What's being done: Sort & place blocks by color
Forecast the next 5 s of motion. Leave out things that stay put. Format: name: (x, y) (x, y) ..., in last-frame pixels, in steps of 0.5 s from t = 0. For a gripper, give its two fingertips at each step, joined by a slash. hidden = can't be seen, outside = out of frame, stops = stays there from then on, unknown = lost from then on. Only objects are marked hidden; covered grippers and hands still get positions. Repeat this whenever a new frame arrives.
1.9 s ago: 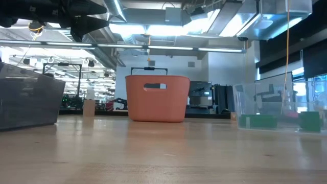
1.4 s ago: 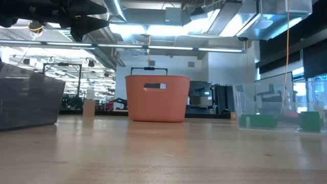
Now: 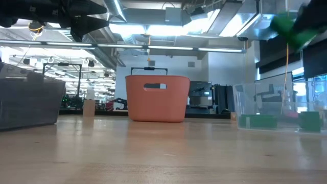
long green toy brick: (292, 31) (277, 87) (276, 117) (275, 118) (274, 119) stops
green toy brick: (310, 122) (310, 122) (316, 121) stops
robot's left gripper: (109, 22)/(107, 11) (109, 22)/(107, 11) (109, 22)/(107, 11) (109, 22)/(107, 11) (109, 21)/(106, 10) (109, 22)/(106, 13) (108, 38)/(110, 31) (88, 75)/(96, 73) (90, 89)/(98, 89) (90, 96)/(99, 96) (89, 100)/(97, 100)
robot's right gripper: (296, 31)/(290, 40) (277, 89)/(277, 92) (276, 86)/(275, 92) (242, 38)/(246, 48) (212, 27)/(213, 40) (211, 21)/(211, 34) (210, 19)/(211, 31) (209, 22)/(210, 33) stops

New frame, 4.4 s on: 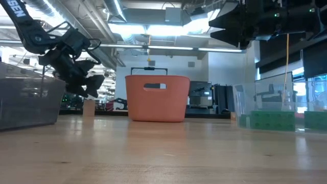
robot's left gripper: (88, 96)/(97, 96) (89, 100)/(97, 100) (91, 96)/(99, 96) (91, 90)/(100, 90) (90, 90)/(100, 91) (87, 94)/(98, 94) (85, 99)/(96, 100) (82, 102)/(93, 103) (81, 102)/(93, 104) (80, 101)/(92, 103) (85, 107)/(97, 109)

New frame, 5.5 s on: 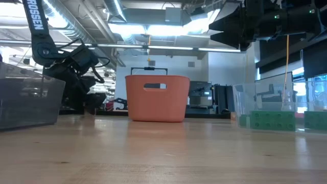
rectangular wooden block: (89, 108) (105, 78) (108, 15) (107, 14) (106, 12) (105, 11) (105, 11) (105, 11) (105, 11) (77, 27) (31, 55)
robot's left gripper: (87, 112)/(94, 113) (109, 86)/(112, 85) (113, 23)/(113, 17) (109, 17)/(109, 12) (109, 18)/(109, 12) (109, 17)/(109, 12) (109, 17)/(109, 11) (109, 17)/(109, 11) (109, 17)/(109, 11) (109, 13)/(108, 6) (23, 64)/(16, 58)

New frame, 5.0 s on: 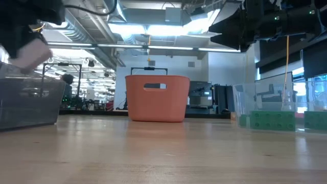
rectangular wooden block: (31, 55) (4, 92) hidden hidden hidden hidden hidden hidden hidden hidden hidden
wooden arch block: (237, 117) (237, 117) (237, 117) (237, 117) (237, 117) (237, 117) (237, 117) (236, 117) (236, 117) (236, 117) (225, 95)
robot's left gripper: (23, 64)/(16, 58) outside outside (71, 27)/(55, 15) (114, 31)/(109, 22) (114, 31)/(109, 22) (115, 33)/(111, 25) stops
robot's right gripper: (208, 29)/(210, 40) (208, 29)/(210, 40) (208, 29)/(210, 40) (208, 29)/(210, 39) (208, 30)/(210, 40) (208, 30)/(210, 40) (208, 31)/(211, 42) (231, 87)/(245, 92) (234, 105)/(249, 106) (234, 120)/(249, 119) (238, 119)/(245, 118)

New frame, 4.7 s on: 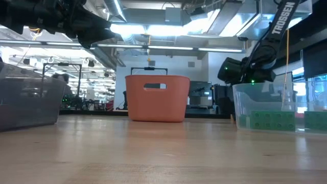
wooden arch block: (236, 117) (218, 80) (203, 46) (195, 24) (181, 8) (147, 9) (135, 22) (135, 27) (130, 28) (115, 22) (108, 19)
robot's left gripper: (115, 34)/(111, 25) (115, 34)/(111, 26) (115, 34)/(111, 25) (115, 34)/(111, 25) (120, 28)/(115, 18) (124, 29)/(118, 16) (134, 29)/(126, 14) (141, 34)/(137, 23) (138, 33)/(137, 29) (112, 25)/(111, 21) (108, 24)/(106, 19)
robot's right gripper: (235, 121)/(249, 120) (232, 104)/(239, 103) (203, 40)/(206, 44) (201, 28)/(203, 33) (188, 7)/(186, 15) (153, 13)/(154, 20) (139, 26)/(142, 31) (141, 31)/(143, 36) (142, 35)/(147, 42) (182, 38)/(186, 45) outside/(210, 13)

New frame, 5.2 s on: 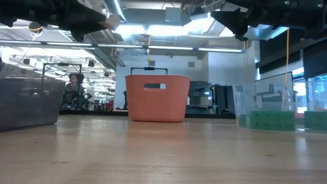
wooden arch block: (108, 19) (73, 16) (22, 55) (7, 84) hidden hidden hidden hidden hidden hidden hidden
robot's left gripper: (108, 24)/(106, 19) (77, 25)/(70, 14) (24, 72)/(14, 69) (11, 93)/outside (15, 83)/outside (104, 6)/outside (110, 29)/(104, 18) (111, 21)/(105, 9) stops
robot's right gripper: outside/(210, 13) outside/(209, 17) outside/(209, 17) outside/(209, 17) outside/(209, 17) outside/(209, 17) outside/(209, 18) (214, 0)/(209, 19) (214, 1)/(209, 20) (221, 62)/(221, 64) (251, 91)/(251, 91)

